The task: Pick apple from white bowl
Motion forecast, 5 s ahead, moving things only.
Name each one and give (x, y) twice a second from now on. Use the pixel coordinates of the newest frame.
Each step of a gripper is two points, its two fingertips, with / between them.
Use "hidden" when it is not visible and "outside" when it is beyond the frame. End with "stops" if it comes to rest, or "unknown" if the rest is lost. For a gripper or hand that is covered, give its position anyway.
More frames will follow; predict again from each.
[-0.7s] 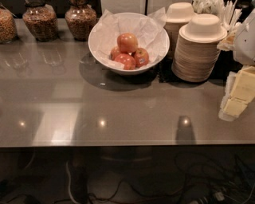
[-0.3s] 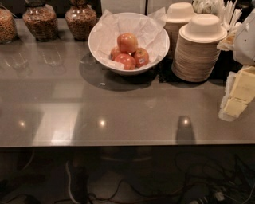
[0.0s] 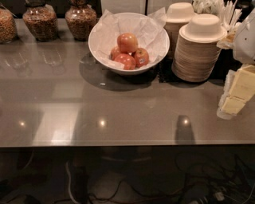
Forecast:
robot gripper: (225, 117)/(221, 114) (202, 106)/(199, 103) (178, 88)/(176, 85) (157, 69)/(155, 66) (140, 59)/(139, 55) (131, 56)/(131, 52) (127, 55)/(128, 48) (125, 55)/(128, 45) (124, 55)/(127, 42) (122, 58)/(127, 41) (120, 58)/(128, 41)

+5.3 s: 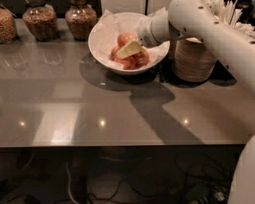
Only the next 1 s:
robot gripper: (118, 56)/(129, 40) (118, 52)/(130, 37) (120, 49)/(130, 37)

